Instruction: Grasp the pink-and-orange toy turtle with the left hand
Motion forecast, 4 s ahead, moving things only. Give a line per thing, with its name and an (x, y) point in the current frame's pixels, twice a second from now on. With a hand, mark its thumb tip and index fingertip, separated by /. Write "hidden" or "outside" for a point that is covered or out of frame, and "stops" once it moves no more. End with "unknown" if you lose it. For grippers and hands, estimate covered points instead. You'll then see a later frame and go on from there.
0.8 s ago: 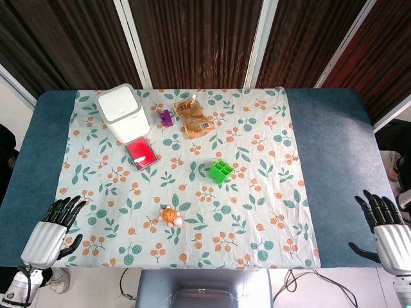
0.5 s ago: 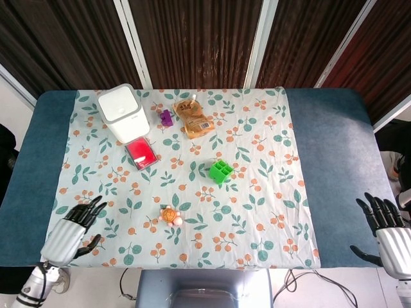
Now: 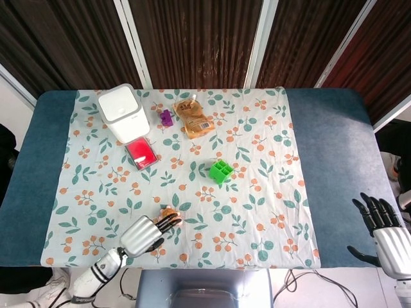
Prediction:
left robot hand: (163, 239)/(181, 220) (172, 226)/(184, 211) (173, 219)/(180, 209) (174, 218)/(180, 209) (172, 216)/(185, 200) (171, 214)/(175, 206) (171, 215)/(176, 207) (169, 218)/(182, 199) (113, 230)/(119, 200)
right robot hand: (348, 246)/(353, 200) (351, 245)/(357, 198) (353, 246)/(360, 198) (353, 246)/(360, 198) (352, 246)/(358, 198) (354, 246)/(360, 198) (354, 247)/(361, 199) (356, 247)/(363, 199) (351, 249)/(357, 201)

